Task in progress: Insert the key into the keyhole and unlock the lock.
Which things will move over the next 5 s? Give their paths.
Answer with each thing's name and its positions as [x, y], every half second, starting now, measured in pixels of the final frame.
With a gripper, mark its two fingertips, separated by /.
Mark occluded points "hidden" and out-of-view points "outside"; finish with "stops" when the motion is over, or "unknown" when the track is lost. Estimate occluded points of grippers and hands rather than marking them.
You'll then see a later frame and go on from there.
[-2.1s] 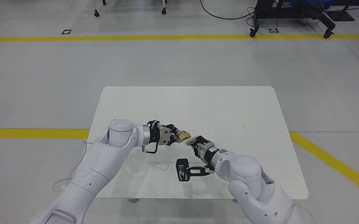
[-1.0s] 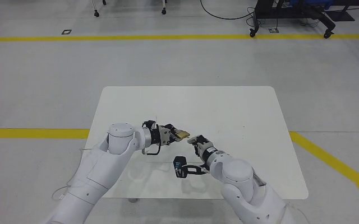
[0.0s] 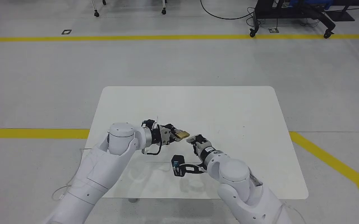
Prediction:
brass padlock: [181, 134] [181, 135] [182, 136] [182, 136] [181, 134] [181, 133] [181, 133] [172, 120] [167, 109] [175, 111] [178, 114]
small silver key: [188, 138] [187, 139] [187, 139] [188, 139] [189, 138] [189, 137] [189, 137] [179, 123] [175, 112] [183, 116] [186, 119]
robot's left gripper: [182, 133]/[182, 132] [183, 134]/[183, 133] [184, 134]/[184, 134] [184, 134]/[184, 134] [182, 132]/[182, 131] [182, 131]/[182, 131] [183, 132]/[183, 131] [170, 114]/[170, 114] [166, 102]/[166, 101] [174, 107]/[174, 107] [179, 109]/[179, 109]
robot's right gripper: [191, 138]/[191, 137] [190, 139]/[190, 138] [189, 139]/[189, 139] [191, 141]/[190, 134] [195, 151]/[193, 124] [193, 136]/[193, 136] [192, 136]/[192, 136] [188, 149]/[189, 126] [186, 153]/[191, 119] [185, 141]/[192, 117] [185, 129]/[190, 115]

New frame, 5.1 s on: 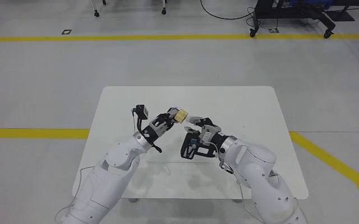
brass padlock: [179, 115] [178, 115] [178, 116] [178, 117] [177, 119] [177, 120] [176, 121] [176, 125] [179, 135] [182, 147] [183, 146]
small silver key: [187, 119] [186, 121] [185, 123] [186, 124] [184, 127] [184, 129] [180, 131] [177, 135] [178, 144] [179, 155] [179, 154]
robot's left gripper: [179, 109]/[179, 109] [178, 109]/[178, 109] [177, 108]/[177, 108] [177, 109]/[177, 109] [176, 110]/[176, 110] [178, 111]/[178, 111] [179, 112]/[179, 112] [179, 112]/[179, 112] [184, 134]/[184, 134] [173, 142]/[185, 140] [144, 127]/[163, 118]
robot's right gripper: [185, 128]/[190, 114] [187, 122]/[187, 121] [186, 126]/[186, 126] [189, 125]/[190, 124] [185, 143]/[193, 109] [182, 142]/[188, 111] [181, 129]/[184, 119] [182, 128]/[185, 116] [196, 132]/[213, 99] [198, 134]/[217, 97] [198, 134]/[217, 97]

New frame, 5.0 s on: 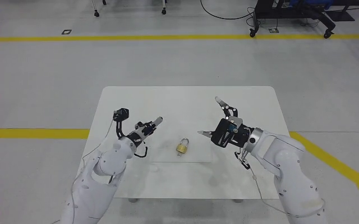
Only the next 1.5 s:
robot's left gripper: [144, 127]/[163, 118] [108, 110]/[122, 98] [108, 110]/[122, 98] [73, 107]/[89, 90]
robot's right gripper: [198, 134]/[217, 97] [198, 134]/[217, 97] [198, 134]/[217, 97] [238, 113]/[271, 88]

